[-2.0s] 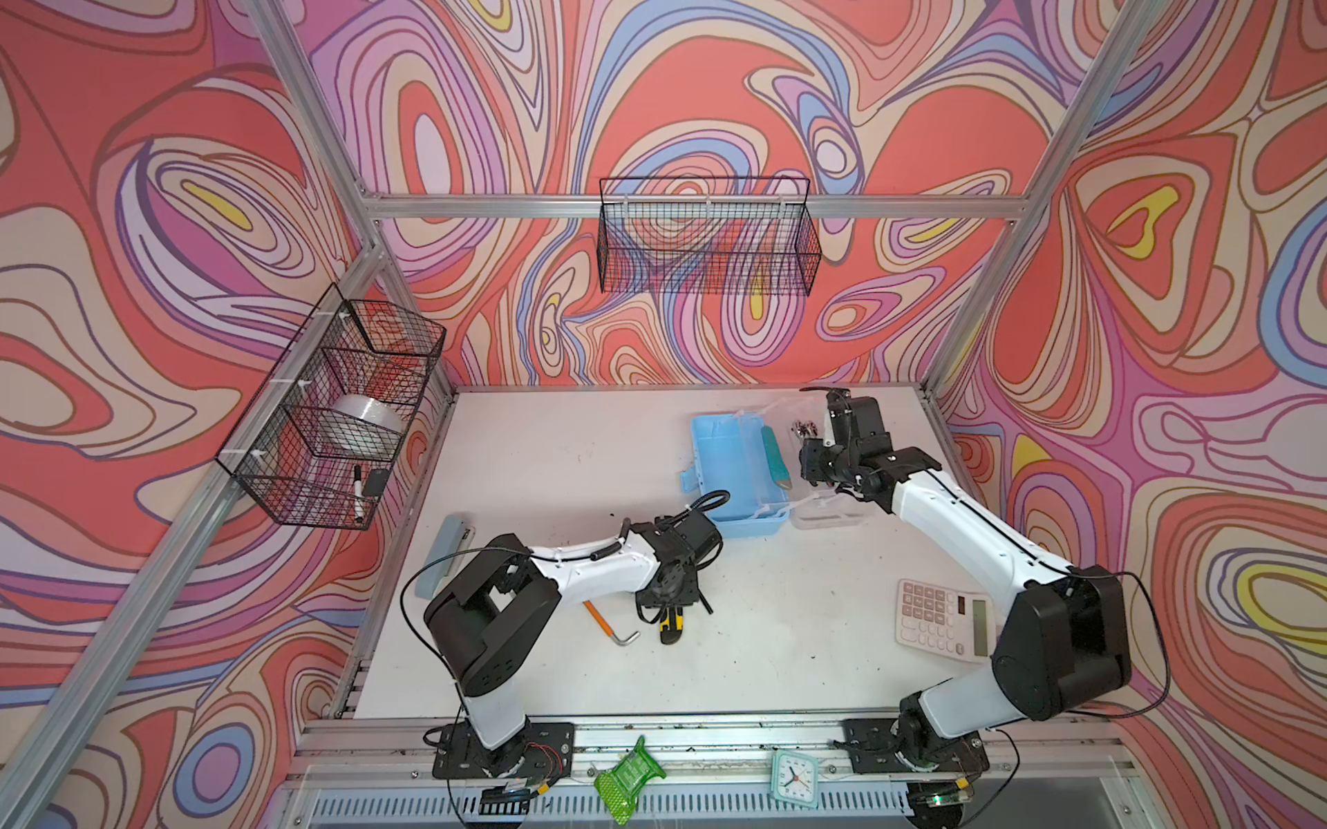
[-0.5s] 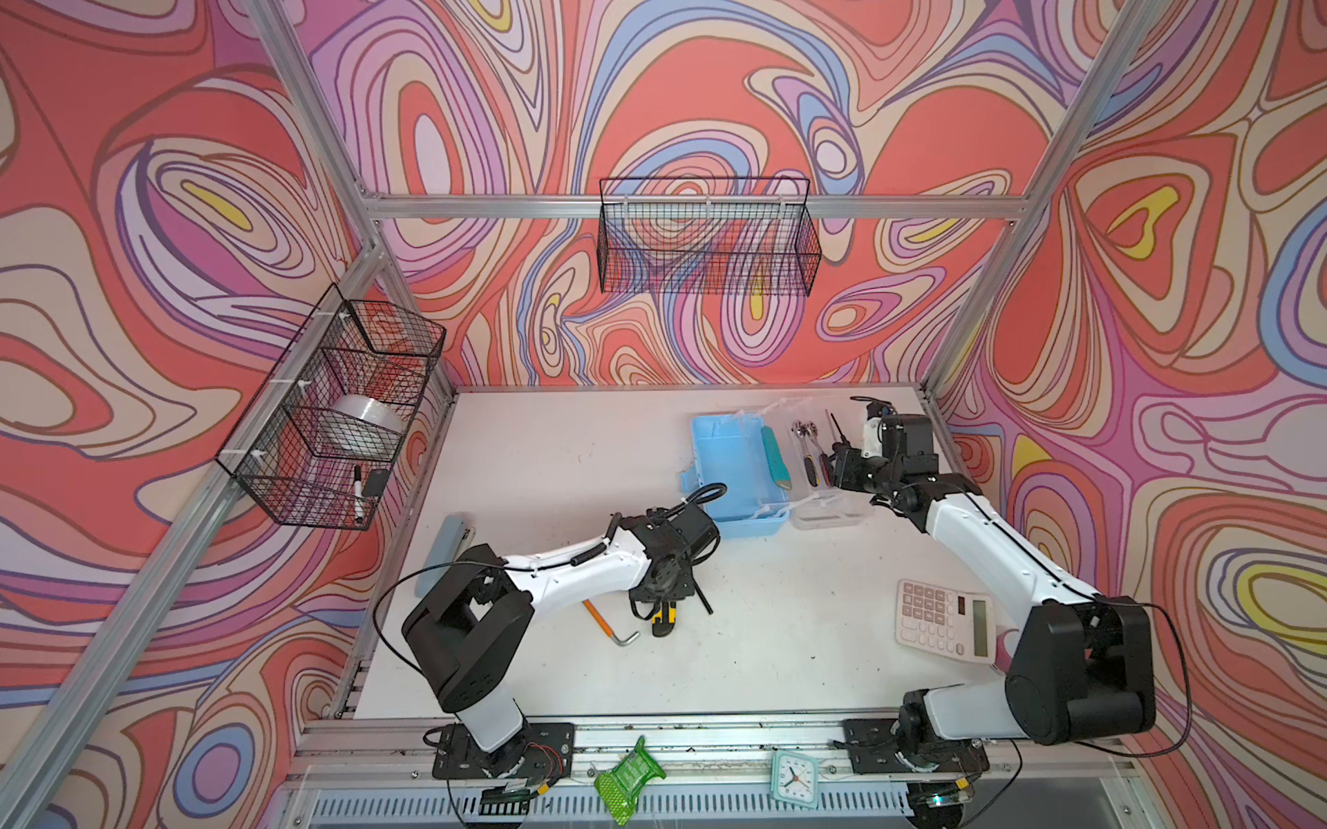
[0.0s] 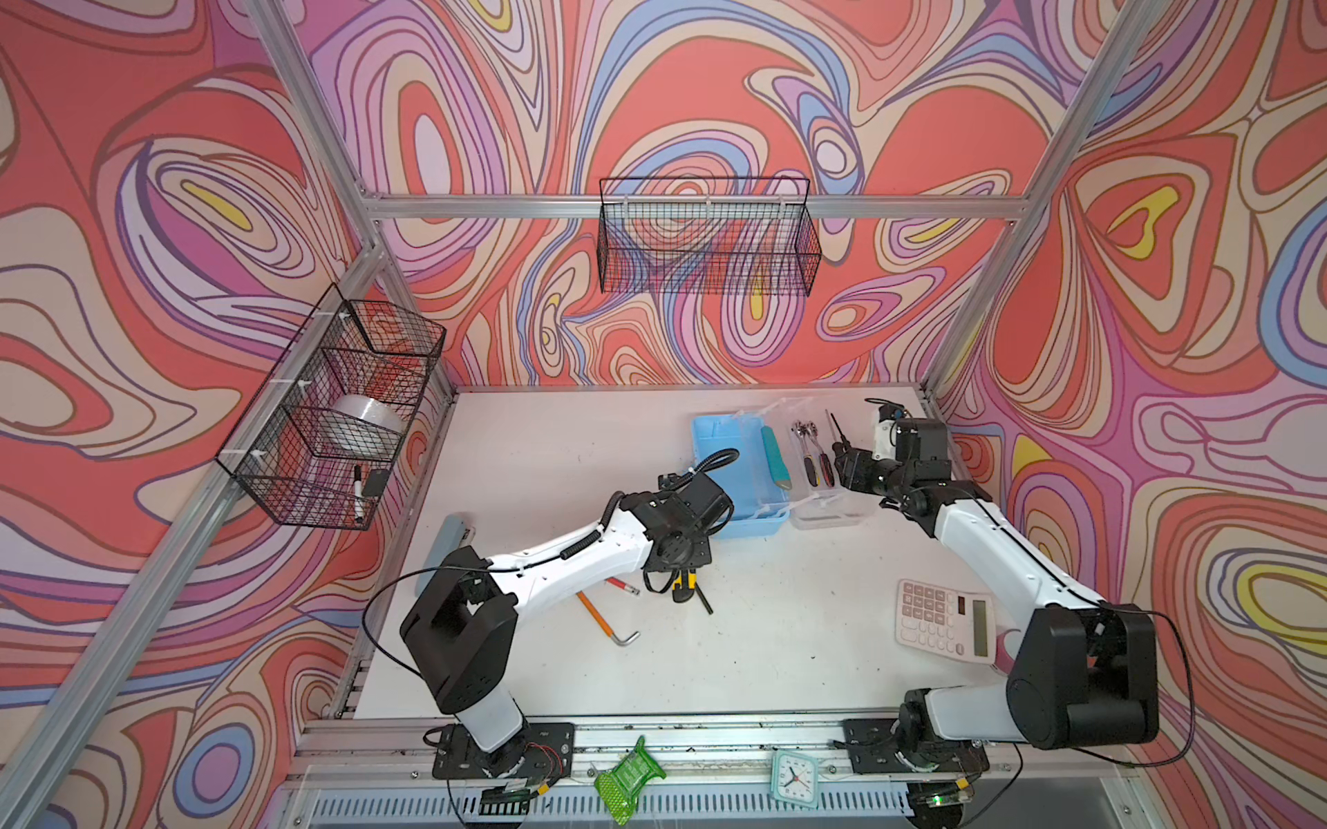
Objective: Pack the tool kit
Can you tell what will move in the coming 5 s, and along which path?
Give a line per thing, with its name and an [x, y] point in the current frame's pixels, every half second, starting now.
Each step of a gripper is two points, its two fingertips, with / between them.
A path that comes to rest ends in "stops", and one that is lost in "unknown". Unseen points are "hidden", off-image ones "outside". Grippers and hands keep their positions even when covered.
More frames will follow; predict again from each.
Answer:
yellow and black utility knife: [682, 574] [716, 523] [752, 480] [763, 471] stops
robot's left gripper: [676, 554]/[691, 552] [713, 500]/[728, 498] [758, 460]/[772, 457] [757, 456]/[770, 451] [759, 459]/[771, 454] [752, 458]/[779, 446] [727, 472]/[771, 455] [683, 486]/[730, 471] [601, 519]/[648, 497] [542, 565]/[587, 533] [523, 590]/[568, 555]
robot's right gripper: [836, 461]/[860, 465] [840, 461]/[863, 466] [843, 467]/[866, 472] [845, 467]/[869, 473] [846, 467]/[869, 473] [847, 468]/[871, 474] [838, 474]/[864, 481] [772, 497]/[797, 496] [704, 546]/[725, 538] [684, 566]/[698, 559] [684, 576]/[693, 570]

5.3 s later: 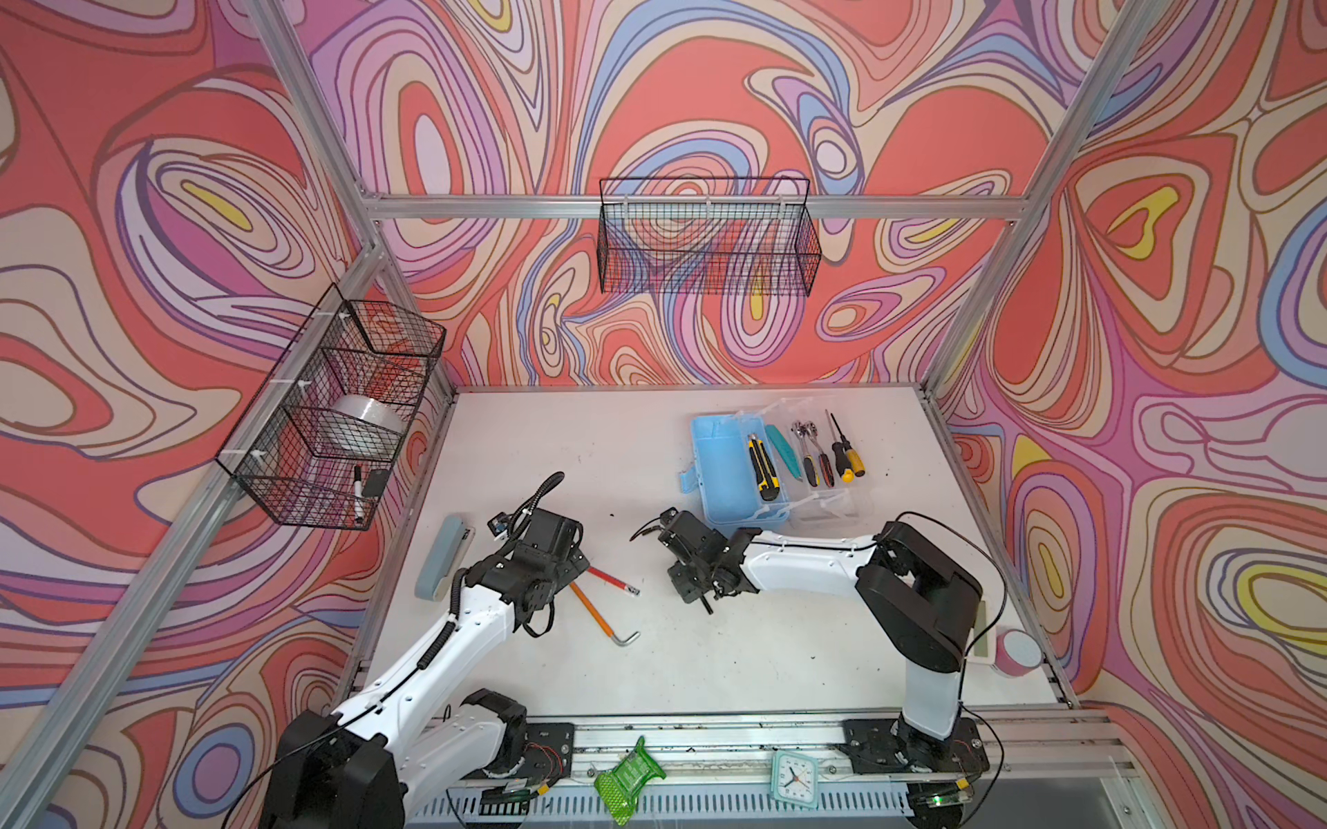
black hex key: [682, 566] [682, 566] [685, 563] [686, 562] [685, 562] [681, 553] [682, 522] [703, 475] [728, 468] [730, 477] [728, 481]
robot's left gripper: [522, 590]/[567, 555] [525, 590]/[572, 558] [530, 591]/[578, 561] [532, 591]/[580, 562] [536, 589]/[587, 564] [537, 588]/[588, 564] [536, 585]/[588, 561] [545, 578]/[597, 557] [550, 578]/[600, 560] [561, 577]/[604, 562] [578, 580]/[610, 568]
robot's right gripper: [685, 575]/[690, 572] [685, 573]/[686, 572] [690, 567]/[690, 567] [691, 567]/[691, 567] [690, 567]/[690, 567] [685, 565]/[685, 565] [686, 532]/[686, 532] [711, 477]/[711, 477] [729, 474]/[729, 474] stops

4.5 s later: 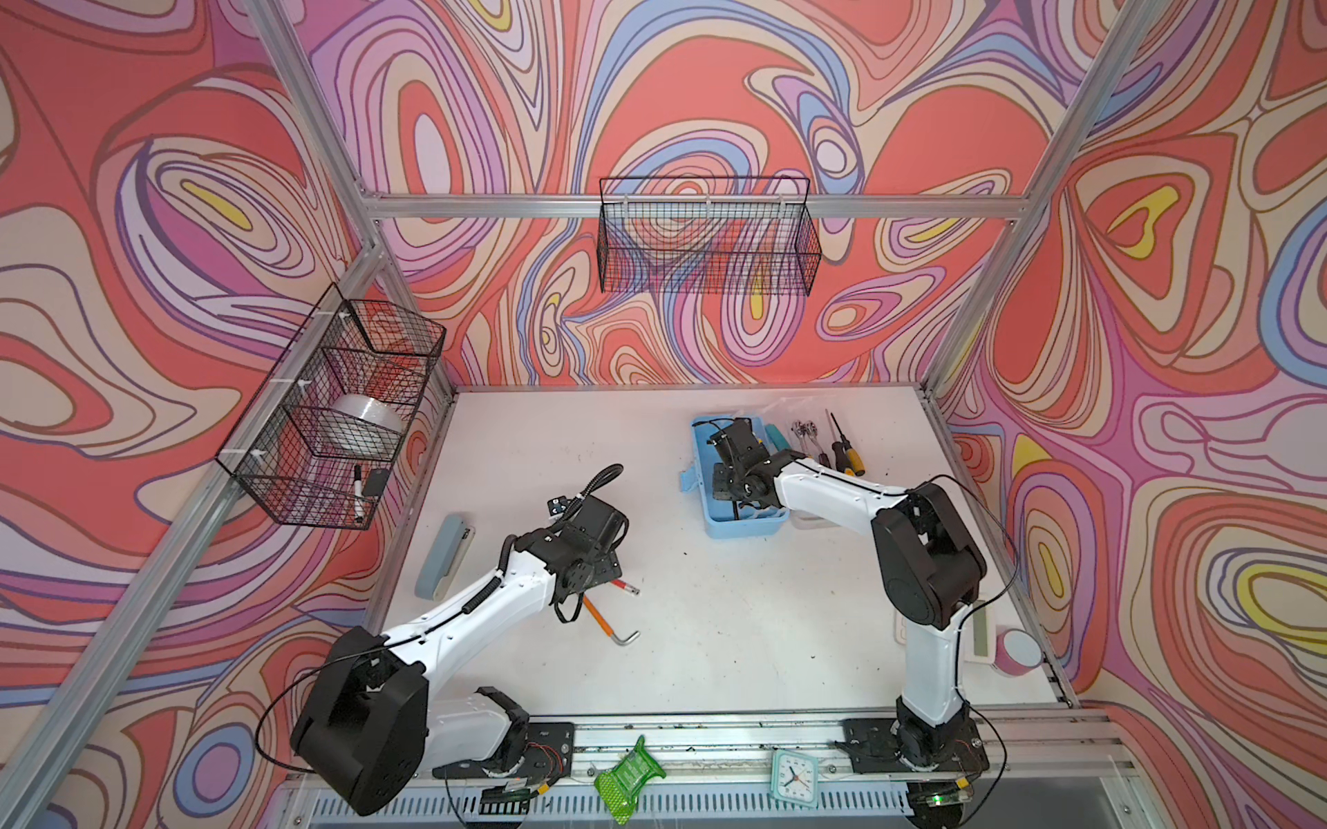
red hex key: [605, 576] [605, 576] [605, 576] [615, 574] [626, 572] [642, 569] [650, 568] [654, 566] [653, 566] [678, 507] [717, 484]
robot's left gripper: [561, 577]/[604, 562] [578, 580]/[610, 568] [585, 586]/[615, 575] [596, 579]/[617, 572] [617, 571]/[624, 569] [638, 568]/[651, 567] [643, 567]/[655, 566] [653, 565]/[656, 564] [650, 562]/[653, 562] [678, 504]/[681, 503] [725, 480]/[728, 480]
robot's right gripper: [731, 481]/[731, 481] [726, 478]/[733, 478] [720, 471]/[734, 472] [724, 467]/[738, 468] [734, 457]/[751, 457] [760, 475]/[779, 475] [779, 480]/[799, 481] [800, 476]/[823, 480] stops

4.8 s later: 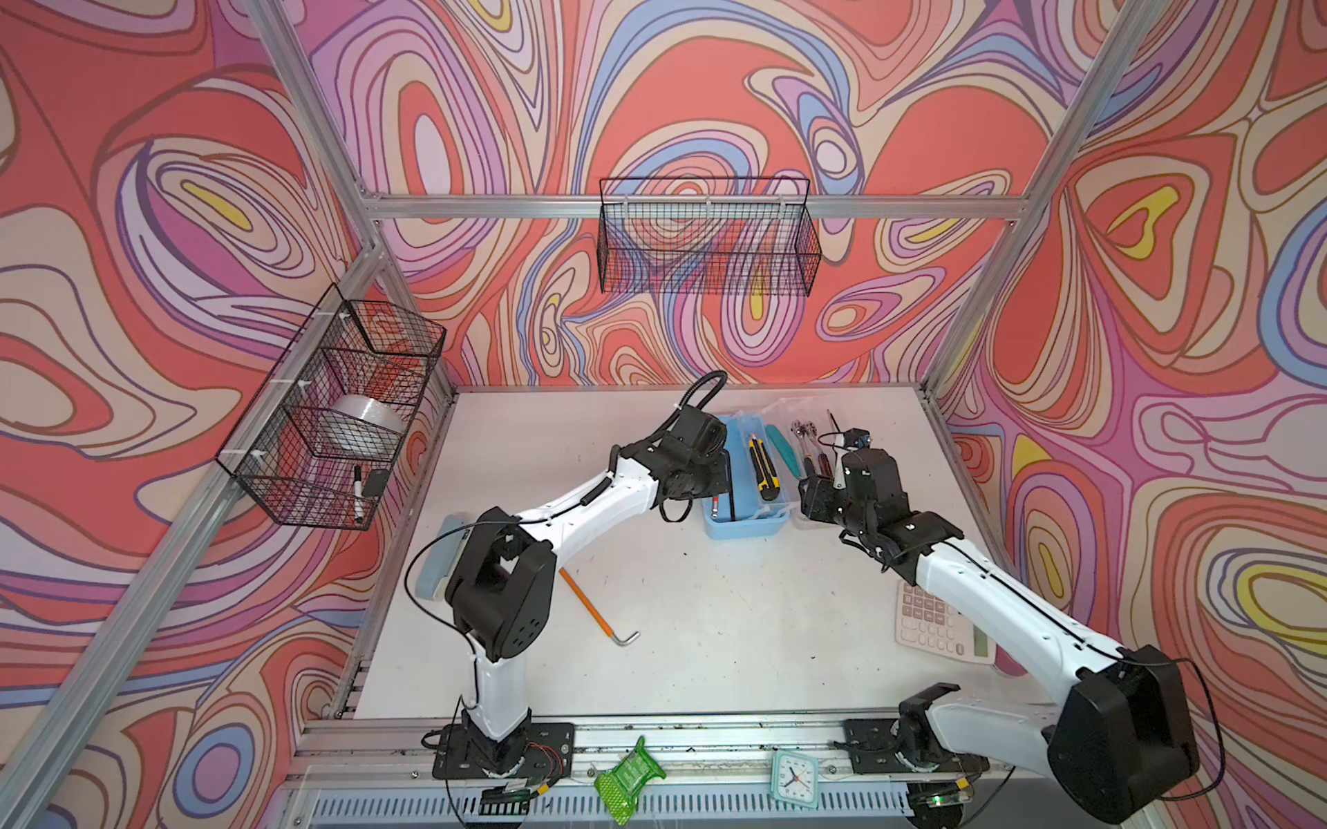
orange hex key: [595, 611] [595, 611] [595, 611] [595, 611] [595, 611] [595, 611] [595, 611] [597, 607] [645, 578] [661, 572] [661, 572]
robot's left gripper: [716, 480]/[718, 480] [732, 481]/[734, 481] [722, 488]/[740, 485] [680, 486]/[722, 479] [567, 542]/[616, 521] [500, 581]/[547, 548] [495, 591]/[542, 557] [495, 597]/[541, 562] [500, 596]/[546, 561] [514, 591]/[557, 557] [515, 590]/[558, 557]
robot's right gripper: [801, 484]/[827, 488] [804, 483]/[830, 488] [807, 484]/[833, 489] [797, 485]/[824, 489] [699, 514]/[725, 507] [599, 591]/[619, 573] [588, 616]/[602, 601] [595, 612]/[599, 608] [643, 587]/[645, 586] [659, 583]/[669, 576] [664, 579]/[665, 578]

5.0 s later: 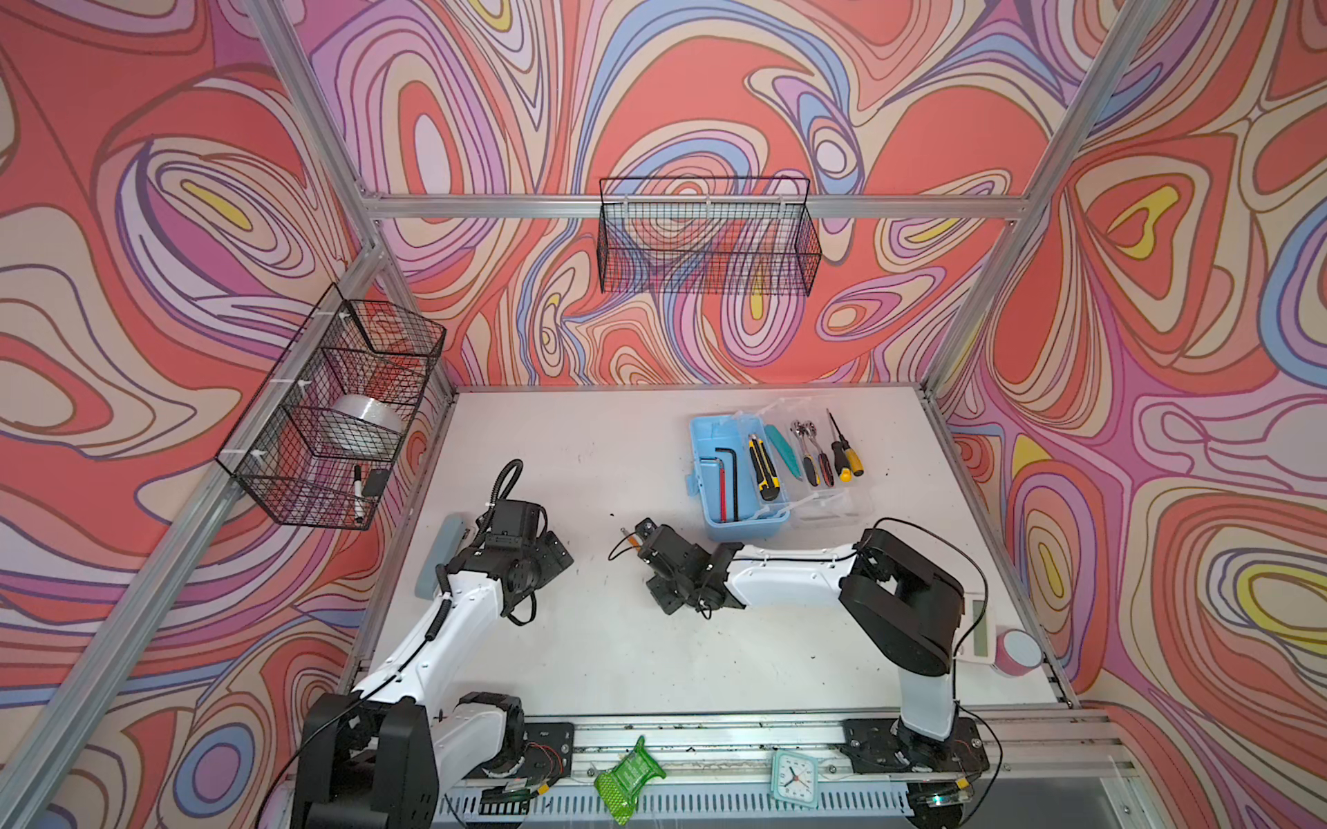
yellow and black utility knife: [761, 466] [761, 466] [761, 466] hidden hidden [761, 466] [761, 466] hidden hidden [744, 475] [716, 495]
orange hex key: [661, 572] [665, 539] [676, 500] [704, 471] [719, 466] [717, 479] [717, 485] [717, 485] hidden hidden hidden
blue toolbox with clear lid and tool tray: [773, 468] [773, 468] [773, 468] [773, 468] [773, 468] [773, 468] [773, 468] [773, 468] [772, 468] [756, 478] [728, 498]
robot's left gripper: [515, 590]/[558, 557] [520, 587]/[565, 556] [532, 581]/[579, 555] [537, 580]/[585, 554] [538, 579]/[586, 555] [540, 580]/[588, 556] [542, 580]/[590, 557] [547, 576]/[594, 553] stops
robot's right gripper: [664, 579]/[665, 578] [673, 568]/[674, 568] [679, 507]/[680, 507] [719, 473]/[721, 473] [720, 472]/[722, 472] [717, 478]/[718, 478] [713, 482]/[723, 481] [706, 479]/[726, 479] [694, 495]/[710, 494] [680, 519]/[691, 518] [640, 570]/[654, 565]

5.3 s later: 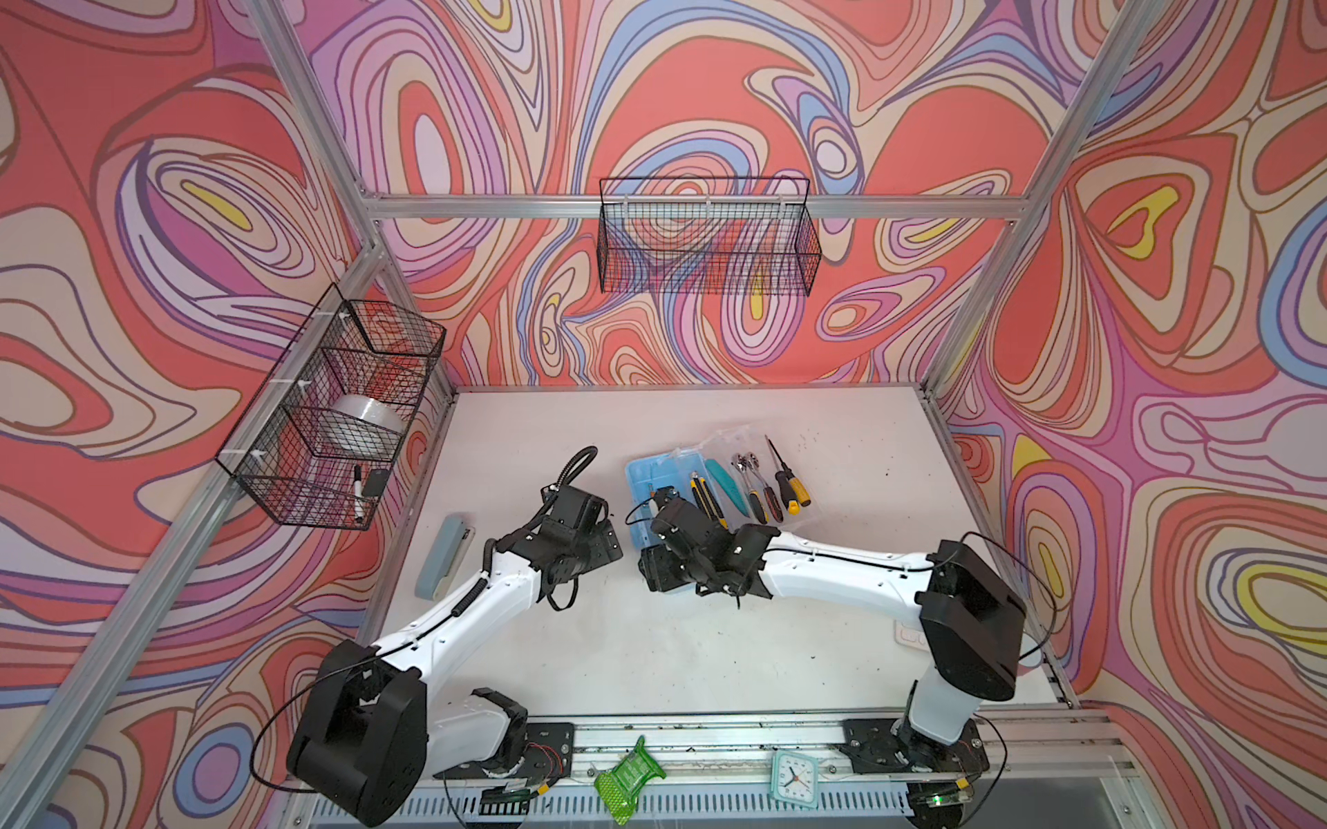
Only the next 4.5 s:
robot's left gripper: [562, 560]/[609, 541] [626, 527]/[664, 518] [683, 518]/[719, 514] [683, 522]/[714, 518] [666, 527]/[696, 522] [638, 553]/[665, 547] [650, 557]/[665, 554] stops
robot's right gripper: [640, 566]/[670, 556] [695, 508]/[731, 501] [805, 473]/[836, 480] [800, 476]/[824, 486] [790, 474]/[809, 483] [788, 476]/[805, 484] [788, 477]/[803, 484] [781, 481]/[795, 489] [757, 480]/[775, 484] [738, 488]/[760, 489]

